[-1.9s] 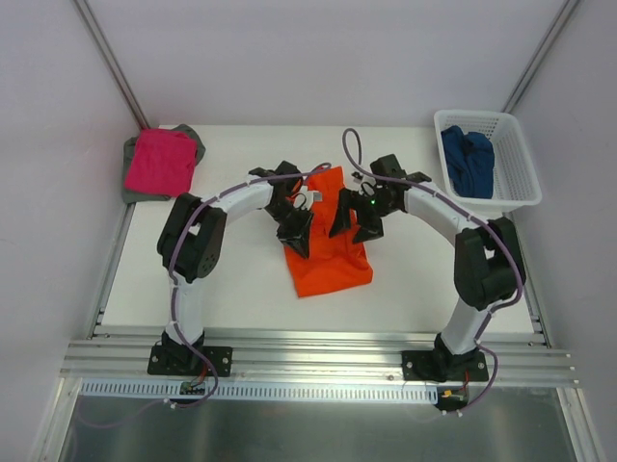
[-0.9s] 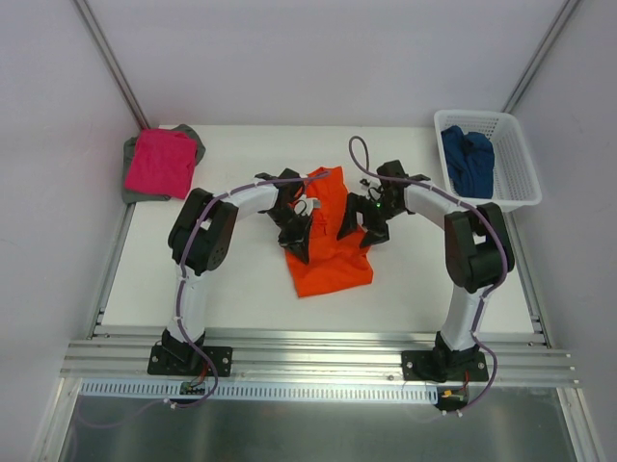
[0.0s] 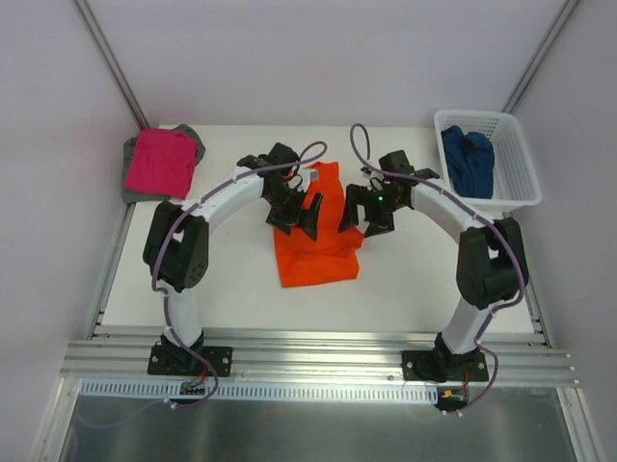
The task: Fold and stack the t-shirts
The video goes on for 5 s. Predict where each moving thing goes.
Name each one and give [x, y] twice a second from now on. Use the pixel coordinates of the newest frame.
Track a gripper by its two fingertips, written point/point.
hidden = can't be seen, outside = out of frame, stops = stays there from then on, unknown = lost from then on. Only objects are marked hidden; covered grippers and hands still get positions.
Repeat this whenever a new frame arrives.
orange t-shirt: [312, 225] [312, 225] [312, 225] [312, 225] [312, 229] [312, 232] [314, 230] [318, 224] [313, 217] [310, 208] [308, 200]
robot's left gripper: [291, 234]/[316, 239] [271, 275]/[288, 278] [275, 281]/[291, 280] [286, 281]/[291, 280] [288, 278]/[288, 278] [280, 267]/[281, 267] [277, 254]/[278, 254] [291, 213]/[292, 213] [283, 200]/[283, 200] [278, 191]/[278, 191] [280, 180]/[280, 180]
robot's right gripper: [339, 231]/[364, 235] [355, 274]/[377, 278] [343, 271]/[362, 274] [345, 273]/[351, 275] [345, 265]/[345, 265] [349, 263]/[349, 263] [346, 266]/[346, 266] [339, 203]/[339, 203] [337, 205]/[337, 205] [336, 193]/[336, 193] [336, 192]/[336, 192]

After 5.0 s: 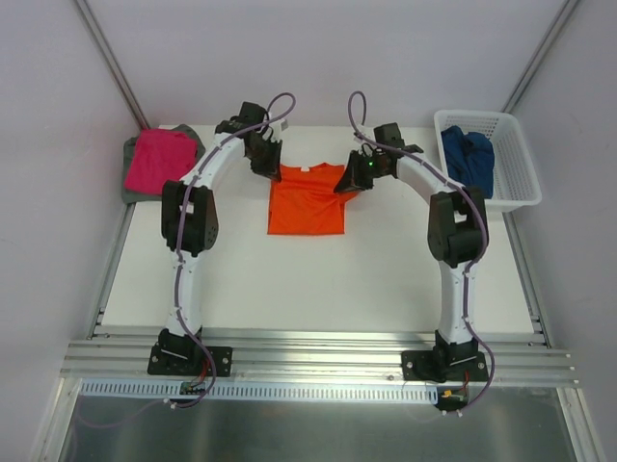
orange t-shirt: [308, 199] [311, 226] [314, 252] [314, 258] [317, 244] [309, 227] [309, 224] [310, 223] [310, 221] [307, 224] [303, 229]
robot's left gripper: [280, 180]/[280, 180] [271, 231]/[273, 231] [255, 268]/[280, 267] [276, 206]/[300, 203] [284, 209]/[306, 204] [283, 186]/[305, 183] [270, 183]/[295, 181] [257, 234]/[282, 230] [262, 243]/[285, 238] [277, 236]/[282, 235] [275, 239]/[276, 239]
robot's right gripper: [336, 192]/[336, 192] [338, 237]/[338, 237] [331, 290]/[355, 295] [319, 229]/[342, 237] [316, 202]/[336, 213] [313, 187]/[332, 198] [325, 195]/[347, 203] [341, 264]/[367, 273] [335, 251]/[361, 258] [341, 249]/[345, 250] [339, 244]/[340, 244]

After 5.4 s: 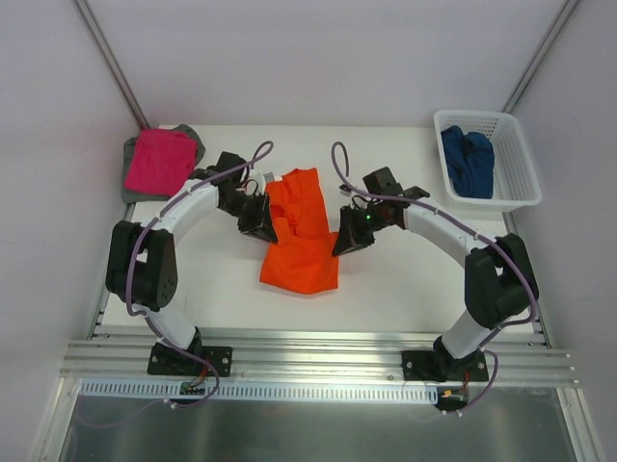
orange t-shirt: [300, 232] [294, 274] [294, 281] [294, 281] [295, 278] [318, 253] [344, 259] [345, 259] [345, 258] [348, 255] [345, 247]
robot's left gripper: [277, 241]/[277, 241] [264, 290]/[275, 290] [259, 243]/[284, 239] [241, 231]/[266, 223] [220, 214]/[247, 204] [226, 213]/[251, 203] [268, 238]/[288, 236] [283, 276]/[299, 274] [296, 282]/[313, 279] [307, 284]/[325, 280] [292, 251]/[311, 242]
robot's right gripper: [333, 254]/[334, 254] [327, 285]/[328, 284] [313, 270]/[330, 267] [282, 214]/[296, 220] [271, 223]/[285, 236] [313, 195]/[327, 212] [353, 213]/[372, 229] [347, 189]/[366, 205] [327, 203]/[345, 219] [335, 199]/[352, 216] [347, 198]/[363, 215]

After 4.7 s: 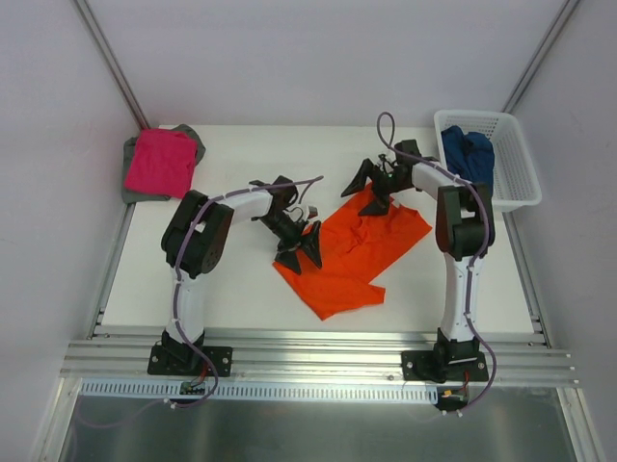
orange t-shirt: [349, 253] [345, 247] [346, 245] [347, 244] [348, 242] [348, 242] [348, 242] [347, 241] [342, 243] [334, 248] [334, 248]
robot's left gripper: [302, 272]/[321, 266] [292, 237]/[311, 228] [287, 243]/[307, 234] [275, 221]/[300, 217] [230, 159]/[263, 162] [205, 171]/[239, 171] [197, 180]/[230, 177] [194, 183]/[227, 178] [155, 186]/[191, 176] [145, 207]/[181, 193] [169, 205]/[193, 196]
robot's right gripper: [343, 196]/[359, 214] [347, 204]/[364, 222] [354, 205]/[373, 221] [360, 201]/[381, 214] [336, 203]/[352, 208] [329, 230]/[343, 235] [322, 236]/[329, 239] [314, 229]/[314, 229] [263, 236]/[263, 236] [238, 271]/[244, 269] [273, 249]/[294, 244]

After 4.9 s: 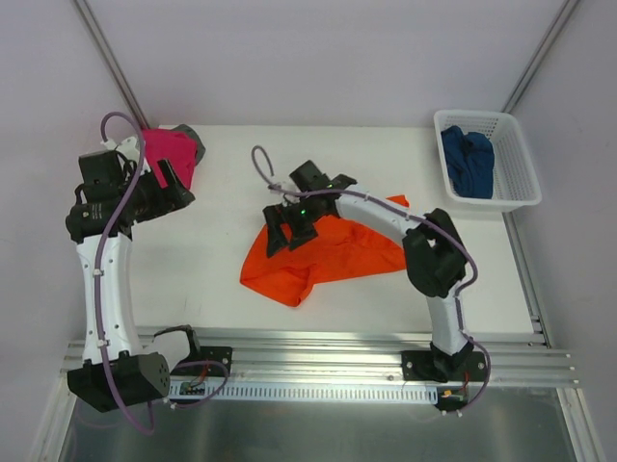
orange t-shirt: [334, 248] [333, 246] [333, 242] [331, 234] [331, 234] [333, 234] [337, 229] [333, 221] [331, 224] [329, 230] [327, 234]
robot's left gripper: [166, 205]/[192, 196] [214, 204]/[238, 199] [258, 230]/[279, 228] [281, 252]/[301, 248] [280, 255]/[301, 255] [281, 256]/[289, 256] [272, 240]/[273, 240] [250, 214]/[251, 214] [246, 217]/[247, 217] [235, 217]/[244, 217] [237, 218]/[238, 218]
robot's right gripper: [268, 256]/[289, 249] [313, 239]/[336, 241] [331, 225]/[354, 233] [327, 214]/[350, 223] [330, 212]/[351, 224] [331, 211]/[352, 225] [333, 213]/[354, 227] [335, 214]/[354, 228] [335, 218]/[355, 232] [337, 226]/[358, 239] [338, 228]/[359, 241]

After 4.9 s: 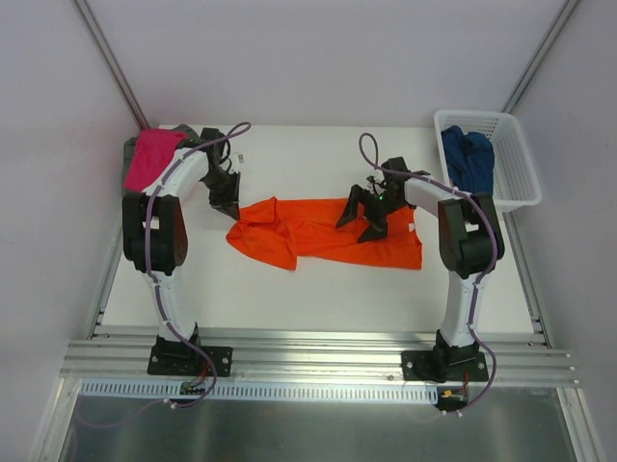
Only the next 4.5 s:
robot's left gripper: [238, 218]/[239, 218] [217, 205]/[219, 205] [203, 197]/[234, 195] [258, 236]/[285, 238] [286, 248]/[309, 249] [284, 264]/[308, 261] [291, 274]/[306, 272] [297, 273]/[298, 272] [273, 252]/[274, 252] [263, 240]/[264, 240]
robot's right gripper: [338, 227]/[358, 241] [340, 233]/[362, 246] [342, 234]/[364, 247] [341, 225]/[363, 237] [339, 220]/[361, 232] [338, 211]/[358, 224] [338, 209]/[358, 223] [339, 209]/[358, 224] [344, 216]/[364, 229] [347, 222]/[368, 234]

